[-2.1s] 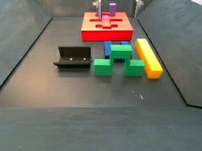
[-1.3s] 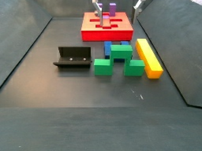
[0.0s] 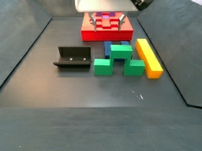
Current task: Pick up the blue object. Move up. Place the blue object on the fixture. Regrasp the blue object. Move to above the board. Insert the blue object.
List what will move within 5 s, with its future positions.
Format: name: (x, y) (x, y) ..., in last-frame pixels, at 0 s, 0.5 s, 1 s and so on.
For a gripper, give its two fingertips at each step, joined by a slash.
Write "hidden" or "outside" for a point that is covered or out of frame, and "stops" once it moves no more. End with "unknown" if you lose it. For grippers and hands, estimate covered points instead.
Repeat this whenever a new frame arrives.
blue U-shaped block: (117, 52) (117, 52) (117, 52) (117, 52) (117, 52) (116, 51) (116, 51) (117, 50) (119, 45) (119, 38) (116, 35)
gripper: (95, 30)/(117, 30) (92, 37)/(113, 37) (94, 42)/(113, 42) (94, 44)/(113, 43) (96, 46)/(115, 45) (101, 46)/(109, 46) (100, 46)/(109, 46) (102, 44)/(110, 44) (102, 38)/(111, 38) (103, 33)/(112, 33) (103, 32)/(112, 32)

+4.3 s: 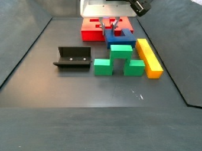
blue U-shaped block: (120, 39) (117, 37) (113, 34) (108, 30) (96, 20) (85, 9) (80, 17) (75, 24) (71, 33) (70, 45) (70, 47)
gripper: (103, 33)/(112, 33) (103, 32)/(112, 32) (103, 31)/(112, 31) (92, 22)/(101, 23) (77, 4)/(87, 5) outside/(81, 0) outside (58, 8)/(69, 9) (54, 21)/(65, 21) (52, 35)/(63, 35) (53, 37)/(64, 36)

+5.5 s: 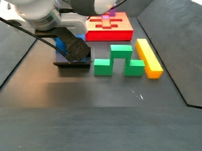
gripper: (55, 39)/(65, 39) (46, 36)/(70, 37) (37, 19)/(63, 18) (30, 6)/(56, 5) outside outside outside (32, 7)/(58, 12) (38, 23)/(63, 26) (42, 32)/(67, 33) (46, 39)/(69, 40)

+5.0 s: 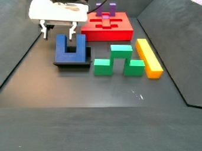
blue U-shaped block: (71, 49) (69, 49) (69, 49) (69, 49) (65, 37) (61, 22) (52, 1) hidden hidden hidden hidden
gripper: (46, 39)/(69, 40) (48, 44)/(71, 44) (54, 43)/(64, 43) (54, 43)/(64, 43) (52, 41)/(62, 42) (44, 18)/(57, 19) outside outside outside outside outside

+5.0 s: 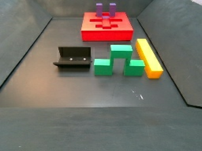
blue U-shaped block: hidden hidden (99, 1) (101, 6) (105, 12) (108, 15) stops
gripper: outside outside outside outside (92, 5)/(101, 6) (94, 8)/(103, 9) (95, 9)/(104, 10) (95, 10)/(104, 11) (95, 10)/(104, 11) (95, 9)/(104, 10) (94, 8)/(103, 9)

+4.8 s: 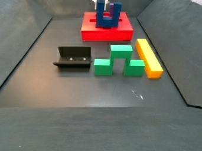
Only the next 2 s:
blue U-shaped block: (108, 15) (108, 16) (108, 16) (108, 17) (107, 22)
gripper: (95, 9)/(104, 10) (94, 9)/(103, 9) (95, 10)/(103, 10) (95, 10)/(104, 11) (95, 19)/(103, 19)

